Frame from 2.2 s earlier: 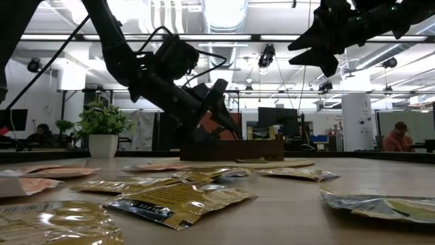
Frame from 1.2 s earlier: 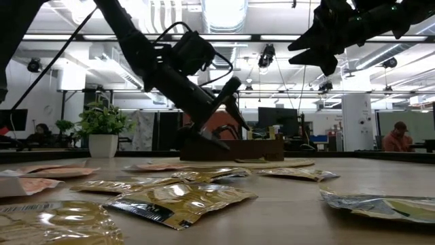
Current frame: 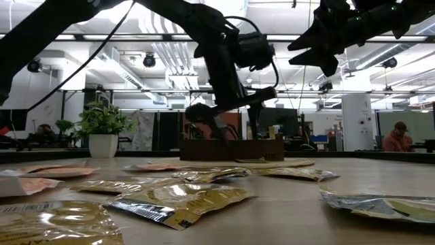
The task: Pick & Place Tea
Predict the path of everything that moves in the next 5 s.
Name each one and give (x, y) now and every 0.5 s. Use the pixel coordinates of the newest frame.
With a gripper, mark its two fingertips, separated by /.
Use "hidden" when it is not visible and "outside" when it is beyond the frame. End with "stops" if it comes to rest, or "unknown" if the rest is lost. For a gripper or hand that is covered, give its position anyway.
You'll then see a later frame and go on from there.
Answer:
green and yellow tea packet: (252, 161) (252, 161) (254, 161) (256, 161) (257, 161) (257, 161) (257, 161) (257, 161) (257, 160) (259, 158) (265, 156)
wooden tea box: (232, 150) (232, 150) (233, 150) (236, 150) (237, 150) (237, 150) (237, 150) (237, 150) (239, 150) (243, 150) (245, 150)
round woven placemat: (232, 163) (232, 163) (234, 163) (237, 163) (238, 163) (238, 163) (238, 163) (238, 163) (241, 164) (245, 164) (247, 164)
robot's left gripper: (227, 146)/(252, 141) (224, 149)/(247, 146) (225, 159)/(245, 157) (232, 158)/(241, 157) (238, 143)/(247, 141) (237, 144)/(256, 139) (237, 145)/(257, 139) (228, 160)/(248, 157) (231, 166)/(241, 165) (236, 164)/(236, 164) (246, 156)/(246, 156)
robot's right gripper: (287, 50)/(289, 62) (287, 50)/(289, 62) (287, 51)/(289, 63) (287, 51)/(289, 63) (288, 50)/(289, 62) (317, 50)/(315, 61) (324, 46)/(322, 58) stops

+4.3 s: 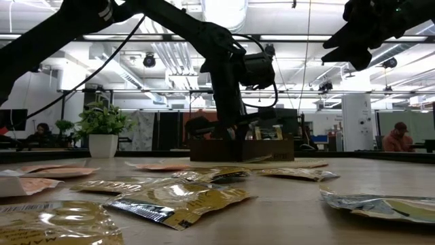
green and yellow tea packet: (257, 159) (262, 157) (268, 154) (266, 161) (266, 161) (266, 161) (266, 161) (266, 161) (266, 161) (273, 160) (281, 159)
wooden tea box: (242, 150) (244, 150) (246, 150) (246, 150) (246, 150) (246, 150) (246, 150) (246, 150) (246, 150) (250, 150) (254, 150)
round woven placemat: (244, 164) (246, 164) (249, 164) (249, 164) (249, 164) (249, 164) (249, 164) (249, 164) (249, 164) (254, 164) (258, 165)
robot's left gripper: (236, 166)/(236, 166) (244, 158)/(244, 158) (251, 144)/(251, 144) (252, 141)/(252, 141) (267, 136)/(271, 134) (256, 144)/(273, 137) (244, 146)/(260, 142) (241, 155)/(257, 151) (237, 169)/(251, 166) (245, 167)/(245, 167) (264, 147)/(264, 147)
robot's right gripper: (323, 48)/(322, 60) (323, 48)/(322, 59) (322, 49)/(321, 60) (328, 61)/(327, 71) (327, 62)/(327, 73) stops

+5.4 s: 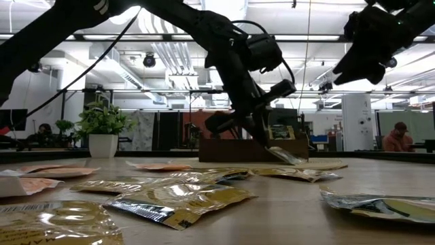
green and yellow tea packet: (285, 156) (289, 154) (291, 153) (292, 152) (292, 152) (293, 152) (294, 151) (295, 150) (296, 149) (297, 147) (298, 145)
robot's left gripper: (265, 145)/(265, 145) (270, 143)/(270, 143) (271, 142)/(271, 142) (272, 142)/(272, 142) (272, 142)/(272, 142) (273, 141)/(273, 141) stops
robot's right gripper: (334, 74)/(335, 83) (336, 99)/(337, 109) (332, 113)/(331, 121) (329, 115)/(328, 123) (328, 117)/(328, 124) (337, 113)/(327, 126) (324, 130)/(315, 139) (314, 137)/(307, 144) (310, 136)/(303, 142) (307, 141)/(300, 149) (298, 142)/(297, 142)

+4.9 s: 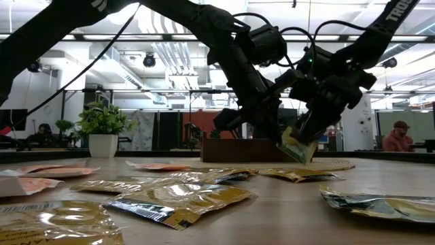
green and yellow tea packet: (298, 146) (300, 141) (301, 101) (298, 94) (291, 104) (286, 113) (288, 121) (289, 130) (286, 140) stops
robot's left gripper: (276, 141)/(276, 141) (276, 135)/(276, 135) (271, 79)/(271, 79) (240, 55)/(240, 55) (212, 31)/(212, 31) (201, 23)/(201, 23) (201, 22)/(201, 22) (201, 22)/(201, 22) (201, 21)/(201, 21) (201, 21)/(201, 21) (197, 16)/(197, 16)
robot's right gripper: (299, 141)/(296, 144) (302, 135)/(302, 135) (302, 96)/(302, 96) (300, 89)/(300, 89) (294, 102)/(294, 102) (283, 110)/(283, 110) (288, 117)/(288, 117) (289, 127)/(289, 127) (287, 126)/(282, 127) (286, 94)/(281, 97) (297, 30)/(288, 39)

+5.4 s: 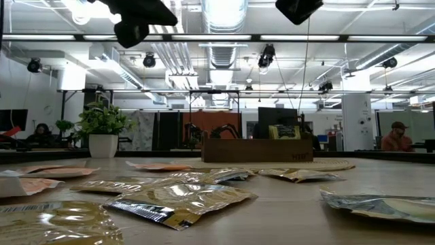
green and yellow tea packet: (387, 206) (387, 206) (387, 206) (387, 206) (387, 206) (387, 205) (385, 204) (385, 204) (390, 204) (376, 198) (358, 178)
robot's left gripper: (176, 20)/(176, 20) (150, 15)/(150, 15) (143, 5)/(143, 5) (133, 13)/(133, 13) stops
robot's right gripper: (312, 3)/(300, 15) outside/(288, 1) outside/(261, 4) (317, 43)/(250, 58) (409, 156)/(312, 158) (417, 197)/(325, 192) (374, 155)/(295, 156) (372, 169)/(294, 171) (379, 196)/(299, 194) (358, 197)/(319, 196) (324, 176)/(324, 176)

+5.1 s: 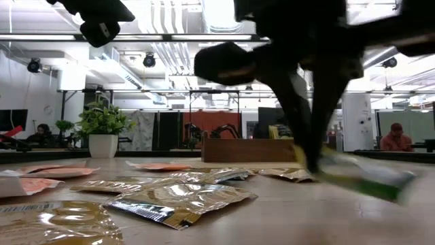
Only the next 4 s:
green and yellow tea packet: (355, 174) (268, 84) (278, 69) (290, 102) (289, 115) (289, 123) (290, 128) stops
robot's left gripper: (133, 14)/(133, 14) (134, 11)/(134, 11) (134, 9)/(134, 9) (134, 4)/(134, 4) stops
robot's right gripper: (311, 158)/(311, 158) (262, 80)/(262, 80) (277, 64)/(277, 64) (292, 95)/(292, 95) (286, 106)/(286, 106) (282, 111)/(282, 111) (285, 116)/(284, 116) (286, 117)/(285, 116) (285, 120)/(283, 116)

